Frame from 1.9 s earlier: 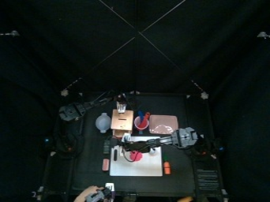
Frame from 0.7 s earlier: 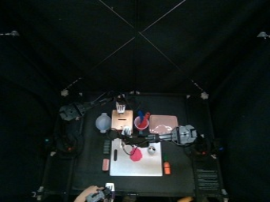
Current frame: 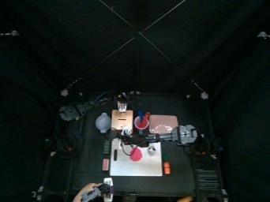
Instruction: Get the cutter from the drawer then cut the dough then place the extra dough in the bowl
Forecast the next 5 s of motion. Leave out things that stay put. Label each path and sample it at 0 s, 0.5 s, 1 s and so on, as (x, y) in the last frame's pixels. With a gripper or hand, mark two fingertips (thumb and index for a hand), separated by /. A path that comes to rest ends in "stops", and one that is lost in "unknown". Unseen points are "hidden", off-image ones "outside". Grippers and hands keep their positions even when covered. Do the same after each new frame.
round metal cutter: (151, 150) hidden (151, 150) (151, 150) (151, 150) (151, 150) (151, 150) (150, 150) (147, 151) (144, 151) (140, 152)
left gripper: (123, 110)/(123, 112) (126, 102)/(126, 104) (133, 116)/(133, 118) (133, 127)/(133, 128) (127, 133)/(127, 135) (119, 136)/(119, 137) (117, 136)/(117, 137) (116, 135)/(116, 137) (115, 135)/(115, 137) (114, 135)/(114, 137) (111, 134)/(111, 135)
right gripper: (122, 133)/(122, 140) (125, 150)/(126, 159) (142, 144)/(140, 153) (152, 142)/(150, 152) (153, 144)/(151, 153) (152, 145)/(150, 154) (152, 146)/(151, 154) (151, 147)/(150, 154) (148, 148)/(147, 154) (145, 148)/(144, 155) (140, 149)/(139, 156)
hand on the left: (99, 197)/(103, 184) (97, 200)/(100, 189) outside outside outside outside outside outside outside outside outside

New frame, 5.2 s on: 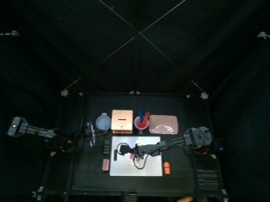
left gripper: (108, 132)/(108, 133) (107, 132)/(107, 133) (107, 132)/(107, 134) (107, 132)/(107, 134) (107, 132)/(107, 134) (107, 132)/(107, 134) (108, 132)/(108, 133) (111, 132)/(111, 133) (118, 134)/(118, 136) (125, 137)/(125, 138) (126, 137)/(126, 139)
right gripper: (137, 150)/(137, 156) (136, 150)/(136, 156) (136, 150)/(136, 156) (136, 150)/(136, 156) (136, 150)/(136, 156) (136, 149)/(136, 157) (136, 147)/(135, 157) (137, 146)/(135, 155) (137, 145)/(135, 154) (135, 144)/(135, 154) (138, 146)/(139, 155)

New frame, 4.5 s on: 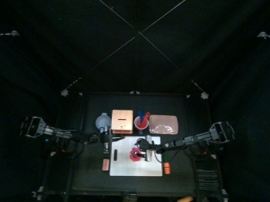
left gripper: (125, 137)/(125, 138) (126, 137)/(126, 139) (127, 138)/(127, 140) (128, 138)/(128, 140) (130, 145)/(130, 146) (133, 153)/(132, 155) (132, 150)/(131, 157) (134, 149)/(132, 156) (135, 149)/(133, 156) (135, 150)/(133, 155) (135, 151)/(134, 154)
right gripper: (135, 144)/(135, 154) (139, 146)/(139, 155) (142, 148)/(143, 156) (149, 143)/(149, 152) (148, 142)/(147, 152) (144, 145)/(143, 154) (142, 148)/(141, 157) (140, 149)/(139, 158) (139, 150)/(138, 158) (138, 151)/(138, 157) (138, 152)/(138, 155)

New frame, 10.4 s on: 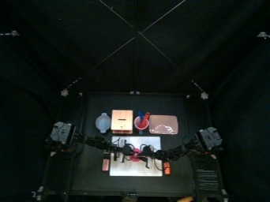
left gripper: (135, 153)/(135, 154) (135, 153)/(135, 154) (135, 153)/(134, 154) (134, 153)/(134, 155) (134, 152)/(133, 157) (134, 152)/(132, 158) (133, 152)/(132, 159) (133, 152)/(132, 160) (131, 152)/(130, 159) (131, 153)/(130, 158) (130, 154)/(130, 157)

